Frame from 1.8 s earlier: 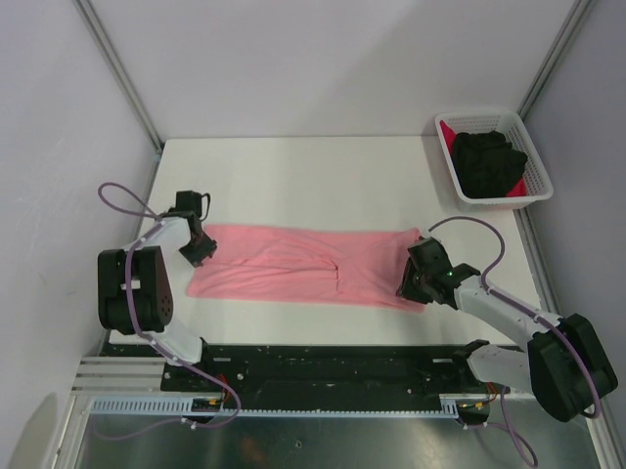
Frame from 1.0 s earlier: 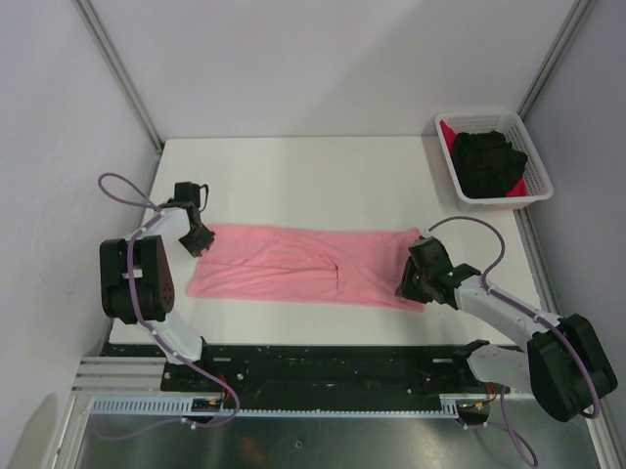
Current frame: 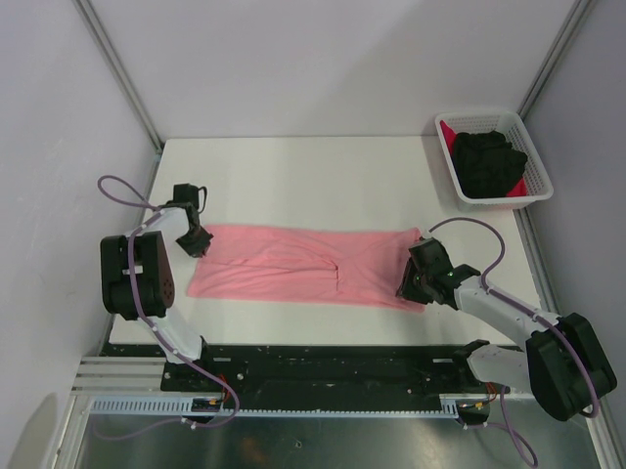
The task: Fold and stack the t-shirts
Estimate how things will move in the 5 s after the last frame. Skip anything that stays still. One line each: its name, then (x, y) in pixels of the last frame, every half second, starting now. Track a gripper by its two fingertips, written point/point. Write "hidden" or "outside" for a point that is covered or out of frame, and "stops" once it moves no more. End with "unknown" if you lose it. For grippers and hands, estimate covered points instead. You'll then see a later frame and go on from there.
pink t-shirt: (309, 266) (309, 266) (308, 267) (308, 267) (307, 265) (297, 245) (302, 231) (305, 231) (338, 237) (334, 250) (333, 251)
robot's left gripper: (200, 255)/(201, 254) (196, 255)/(196, 255) (194, 255)/(195, 253) (206, 241)/(220, 231) (239, 238)/(254, 232) (251, 243)/(266, 239) (269, 270)/(279, 269) (273, 282)/(280, 281) (358, 290)/(365, 291) (340, 311)/(347, 311) (336, 313)/(344, 314)
robot's right gripper: (398, 294)/(405, 296) (398, 294)/(405, 296) (400, 294)/(407, 296) (407, 310)/(418, 317) (401, 296)/(409, 304) (388, 204)/(395, 210) (382, 188)/(392, 195) (392, 202)/(403, 209) (409, 215)/(420, 223) (401, 232)/(412, 239) (387, 202)/(396, 209)

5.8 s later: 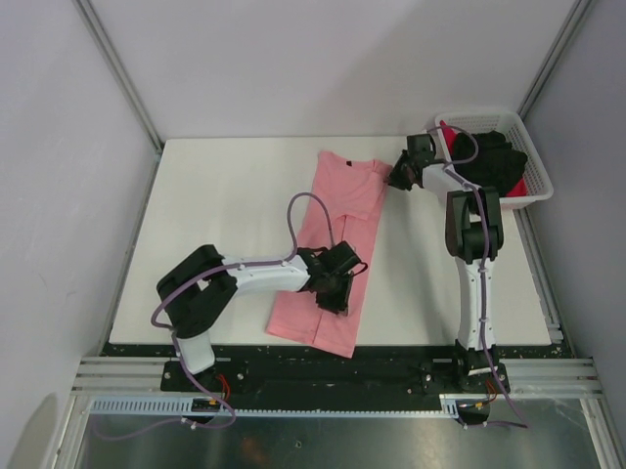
pink t-shirt: (333, 252) (337, 245) (343, 238) (343, 237) (343, 237) (343, 237) (343, 237) (344, 239) (346, 242) (348, 232) (346, 214)
robot's left gripper: (339, 312)/(346, 313) (358, 295)/(365, 296) (348, 282)/(364, 283) (291, 301)/(302, 299) (288, 312)/(298, 311) (292, 320)/(299, 319) (298, 321)/(302, 320) (301, 322)/(302, 322) (304, 332)/(304, 332) (318, 290)/(318, 290) (321, 226)/(321, 226)
robot's right gripper: (387, 182)/(389, 184) (384, 165)/(387, 167) (387, 158)/(406, 170) (388, 262)/(401, 269) (389, 314)/(401, 320) (383, 319)/(395, 325) (377, 322)/(388, 327) (378, 327)/(378, 327) (384, 338)/(384, 338) (377, 293)/(377, 293) (376, 226)/(376, 226)

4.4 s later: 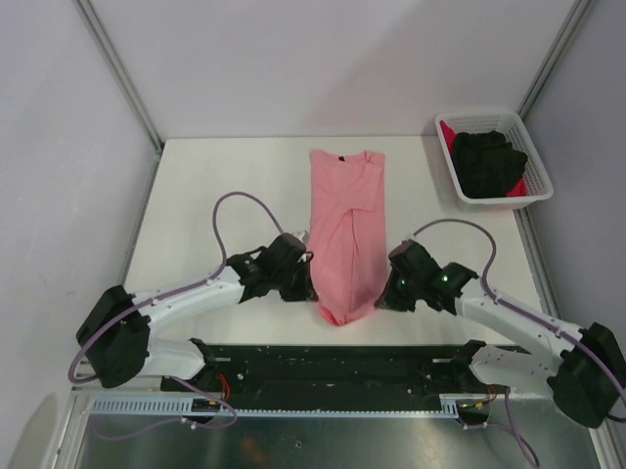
pink t-shirt: (348, 234) (346, 215) (346, 210) stops
robot's left gripper: (316, 298)/(316, 298) (321, 231)/(321, 231) (318, 216)/(318, 216) (316, 211)/(316, 211) (302, 210)/(319, 204) (320, 212)/(320, 212) (318, 212)/(318, 212) (314, 211)/(314, 211) (310, 221)/(311, 220) (311, 265)/(311, 265) (310, 265)/(310, 265)
robot's right gripper: (378, 305)/(378, 305) (376, 230)/(376, 230) (377, 211)/(377, 211) (384, 212)/(384, 212) (375, 202)/(388, 208) (359, 211)/(361, 211) (351, 206)/(353, 206) (355, 198)/(359, 199) (370, 216)/(375, 217) (377, 263)/(381, 264) (381, 267)/(386, 268)

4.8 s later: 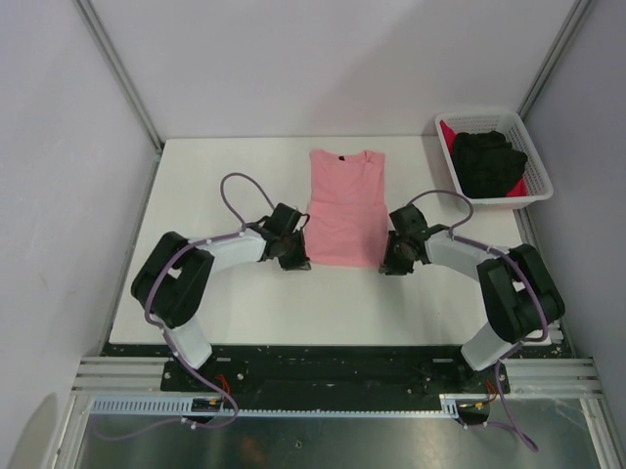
pink t-shirt: (346, 209) (346, 209) (346, 210) (346, 211) (346, 211) (346, 211) (345, 214) (340, 237) (341, 252) (343, 237) (342, 217)
robot's left gripper: (310, 267)/(310, 267) (311, 255)/(311, 255) (306, 256)/(306, 256) (300, 253)/(303, 253) (298, 262)/(303, 260) (301, 261)/(306, 259) (306, 261)/(306, 261) (303, 286)/(303, 286) (298, 310)/(298, 310) (302, 240)/(302, 240) (302, 189)/(302, 189)
robot's right gripper: (381, 270)/(386, 272) (380, 254)/(384, 256) (381, 264)/(384, 265) (384, 263)/(392, 266) (380, 266)/(385, 268) (381, 267)/(383, 268) (381, 267)/(381, 267) (381, 281)/(381, 281) (388, 307)/(388, 307) (388, 238)/(388, 238) (376, 184)/(376, 184)

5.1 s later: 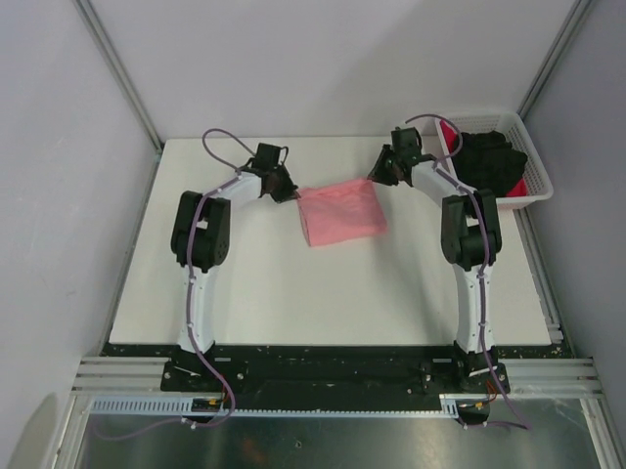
pink t-shirt: (341, 212) (339, 210) (339, 210) (341, 223) (342, 233) stops
robot's left gripper: (298, 196)/(298, 196) (282, 186)/(293, 179) (321, 217)/(321, 217) (310, 245)/(310, 245) (301, 256)/(302, 255) (309, 205)/(316, 202) (316, 205)/(321, 202) (301, 204)/(312, 198) (291, 230)/(304, 225) (296, 242)/(309, 238) (300, 250)/(307, 249)
robot's right gripper: (370, 177)/(373, 179) (372, 168)/(380, 172) (366, 214)/(370, 216) (368, 230)/(371, 232) (370, 242)/(375, 244) (367, 199)/(372, 201) (372, 204)/(376, 206) (377, 201)/(381, 203) (382, 178)/(390, 182) (382, 198)/(391, 202) (382, 199)/(391, 203)

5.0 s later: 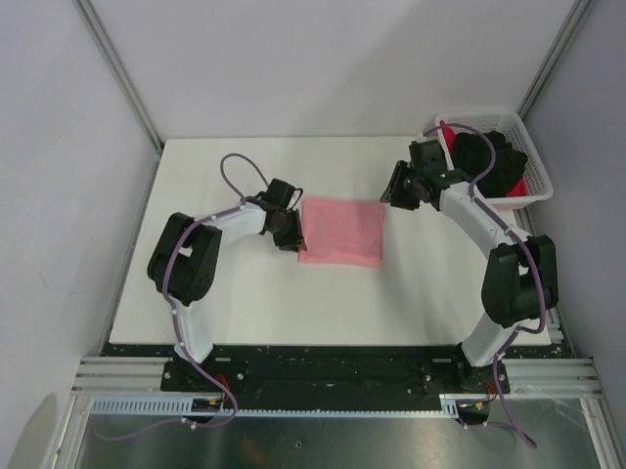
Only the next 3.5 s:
pink t-shirt: (342, 232) (301, 241) (238, 258) (208, 269) (191, 275) (183, 277) stops
robot's left gripper: (300, 250)/(305, 249) (260, 250)/(260, 250) (186, 271)/(186, 271) (156, 272)/(156, 272) (137, 277)/(137, 277) (120, 283)/(144, 275) (180, 245)/(211, 236) (278, 239)/(310, 240)
robot's right gripper: (382, 200)/(390, 203) (382, 206)/(390, 209) (370, 214)/(378, 216) (360, 219)/(368, 221) (352, 228)/(360, 229) (350, 230)/(359, 231) (351, 230)/(360, 231) (366, 227)/(376, 229)

